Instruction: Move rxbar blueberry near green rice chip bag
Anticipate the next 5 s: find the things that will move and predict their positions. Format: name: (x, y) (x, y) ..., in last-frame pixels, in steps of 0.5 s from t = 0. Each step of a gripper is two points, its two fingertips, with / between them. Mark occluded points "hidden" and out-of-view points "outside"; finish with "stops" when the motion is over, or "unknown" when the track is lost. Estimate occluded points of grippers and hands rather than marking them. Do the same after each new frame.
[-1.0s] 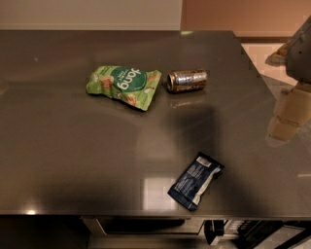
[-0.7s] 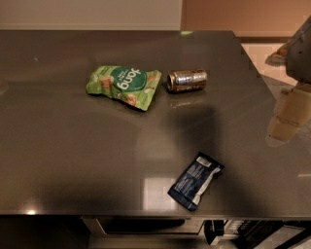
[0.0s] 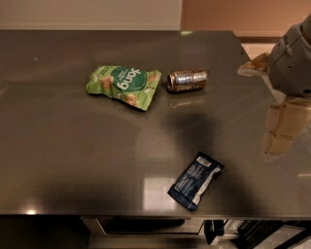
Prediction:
blue RXBAR snack bar: (196, 181) (196, 181) (196, 181) (196, 181) (196, 181) (193, 182) (193, 180) (191, 169) (181, 143) (161, 126) (147, 118)
robot gripper: (238, 71)/(268, 160) (213, 95)/(258, 177) (189, 118)/(248, 193) (183, 132)/(242, 199) (183, 146)/(233, 201) (191, 163)/(216, 190) (192, 163)/(213, 185) (192, 154)/(209, 173) (186, 130)/(199, 148) (169, 117)/(178, 132) (158, 112)/(163, 125)

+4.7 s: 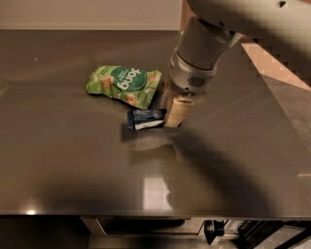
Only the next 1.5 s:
blue RXBAR snack bar: (154, 120) (144, 117) (135, 114) (136, 108)
robot gripper: (164, 113)/(171, 127) (155, 111)/(160, 124) (146, 109)/(149, 122) (147, 104)/(150, 117)

